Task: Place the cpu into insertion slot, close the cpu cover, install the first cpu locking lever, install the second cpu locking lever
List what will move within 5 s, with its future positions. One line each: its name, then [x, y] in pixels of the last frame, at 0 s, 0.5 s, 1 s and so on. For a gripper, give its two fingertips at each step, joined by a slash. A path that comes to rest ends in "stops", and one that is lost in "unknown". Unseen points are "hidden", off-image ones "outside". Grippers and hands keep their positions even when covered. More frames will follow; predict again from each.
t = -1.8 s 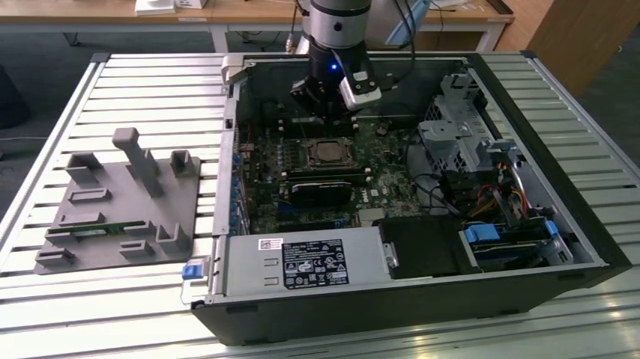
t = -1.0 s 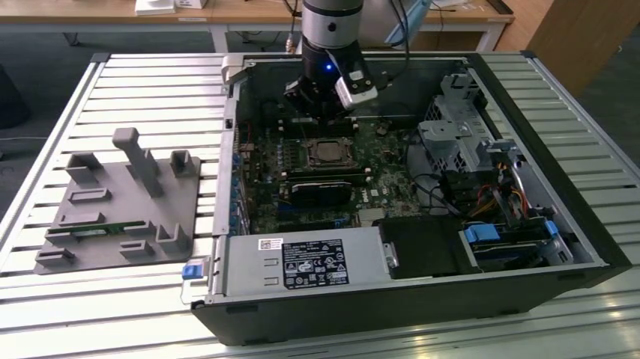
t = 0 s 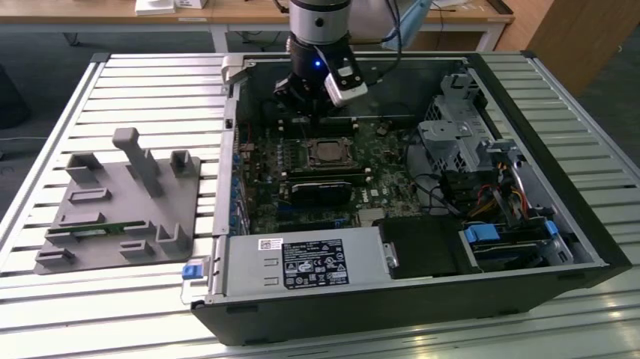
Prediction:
gripper: [314, 138]/[314, 138] [312, 138]/[311, 138] [311, 138]/[311, 138] [305, 139]/[305, 139] [299, 139]/[299, 139] [296, 138]/[295, 138] [293, 136]/[293, 136] [291, 133]/[291, 133] [291, 129]/[290, 129] [291, 128]/[290, 128] [295, 127]/[295, 127]

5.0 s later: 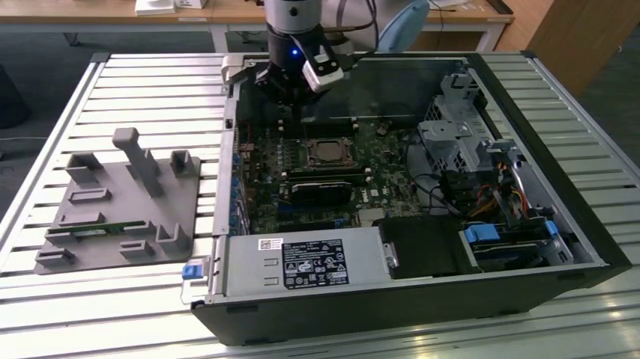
metal CPU locking lever: [305, 129] [317, 131] [324, 132] stops
gripper: [295, 127]/[295, 127] [306, 127]/[306, 127] [312, 126]/[312, 126] [312, 124]/[312, 124] [317, 126]/[317, 126] [320, 128]/[319, 128] [321, 130]/[321, 130] [321, 132]/[321, 132] stops

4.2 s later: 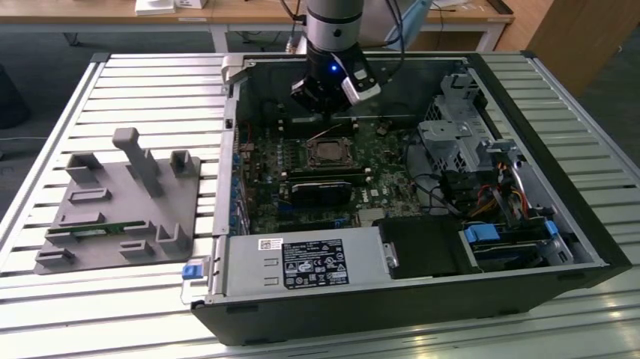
gripper: [324, 132]/[324, 132] [326, 132]/[325, 132] [327, 133]/[327, 133] [329, 133]/[329, 133] [332, 134]/[332, 134] [333, 135]/[333, 135] [334, 136]/[333, 136] [334, 138]/[333, 138] stops

